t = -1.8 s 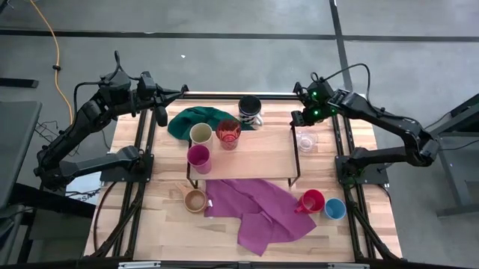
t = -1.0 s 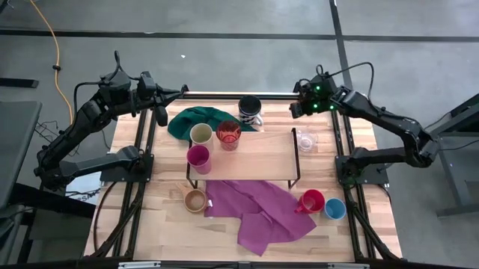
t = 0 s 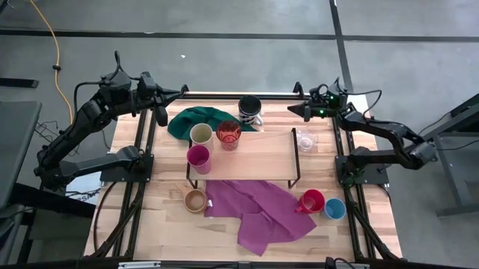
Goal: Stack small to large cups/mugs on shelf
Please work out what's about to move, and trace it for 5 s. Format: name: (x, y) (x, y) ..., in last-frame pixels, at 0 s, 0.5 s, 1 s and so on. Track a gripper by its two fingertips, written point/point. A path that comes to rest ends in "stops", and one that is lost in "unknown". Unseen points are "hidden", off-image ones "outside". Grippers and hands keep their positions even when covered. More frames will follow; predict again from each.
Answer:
robot's right gripper: (287, 108)/(287, 108) (282, 110)/(282, 110) (279, 115)/(279, 114) (280, 114)/(280, 113) (279, 114)/(280, 113) (272, 118)/(272, 117) (266, 122)/(267, 121) (263, 121)/(263, 119) (258, 122)/(258, 121) stops

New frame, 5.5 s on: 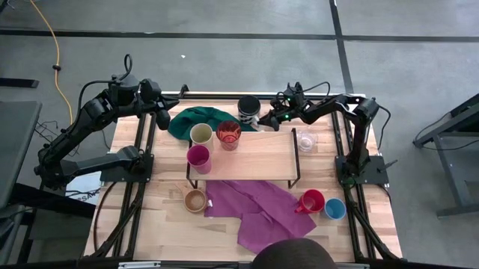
black and white patterned mug: (250, 111) (249, 109) (248, 107) (247, 109) (249, 108) (249, 108) (249, 108) (248, 107) (247, 105) (245, 102) (245, 91)
robot's right gripper: (257, 123)/(257, 122) (256, 121)/(257, 120) (256, 119)/(256, 119) (256, 120)/(256, 120) (257, 121)/(257, 120) (254, 122)/(255, 121) (252, 123)/(252, 122) (252, 122)/(252, 121) (250, 120)/(250, 119) (249, 116)/(249, 116) (246, 107)/(246, 107)

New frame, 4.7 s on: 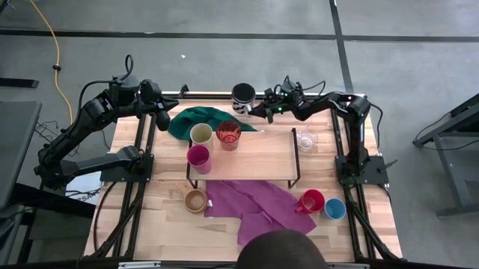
black and white patterned mug: (243, 99) (245, 85) (252, 78) (259, 78) (266, 79) (269, 86) (269, 96) (278, 102) (288, 107) (297, 105) (294, 113)
robot's left gripper: (178, 102)/(178, 103) (178, 101)/(178, 102) (179, 98)/(179, 99) (179, 95)/(179, 96) (179, 93)/(179, 94) (180, 94)/(181, 95) (179, 94)/(179, 96) (170, 93)/(171, 94) stops
robot's right gripper: (247, 112)/(247, 112) (249, 100)/(249, 100) (256, 94)/(256, 94) (264, 93)/(264, 93) (268, 98)/(268, 97) (271, 104)/(271, 104) (268, 117)/(268, 117) (281, 122)/(281, 121) (288, 130)/(289, 129) (299, 128)/(299, 127) (299, 130)/(299, 129)

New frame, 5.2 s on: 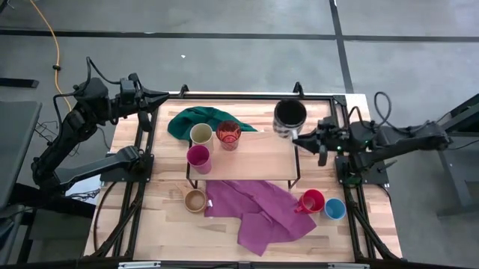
black and white patterned mug: (290, 119) (278, 136) (263, 147) (254, 155) (249, 158) (240, 166) (239, 165) (237, 161) (230, 164) stops
robot's left gripper: (169, 94)/(170, 96) (169, 94)/(170, 95) (170, 97)/(170, 98) (170, 99)/(170, 101) (165, 100)/(166, 102) (165, 103)/(165, 104) (165, 105)/(165, 106) (165, 106)/(165, 107) stops
robot's right gripper: (293, 139)/(293, 139) (283, 156)/(283, 156) (268, 168)/(268, 167) (258, 176)/(258, 176) (254, 179)/(254, 179) (246, 186)/(246, 186) (245, 186)/(245, 185) (242, 181)/(242, 181) (234, 185)/(234, 185) (233, 183)/(233, 183) (232, 182)/(232, 181)

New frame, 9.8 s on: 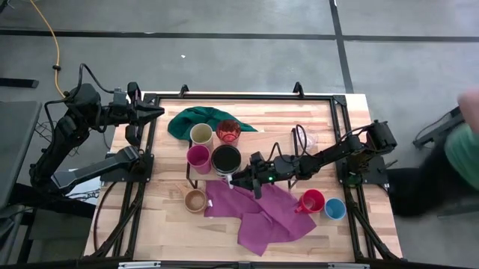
robot's left gripper: (165, 110)/(165, 112) (165, 110)/(165, 112) (165, 110)/(165, 112) (165, 110)/(165, 112) (165, 110)/(165, 112) (165, 114)/(164, 116) (164, 120)/(163, 121) (164, 113)/(164, 114) stops
robot's right gripper: (230, 184)/(230, 181) (230, 185)/(230, 181) (233, 184)/(233, 180) (235, 180)/(235, 176) (238, 177)/(239, 174) (267, 150)/(266, 146) (327, 121)/(323, 116) (331, 141)/(332, 137) (336, 173)/(337, 169) (338, 196)/(339, 193) (339, 203)/(341, 199)

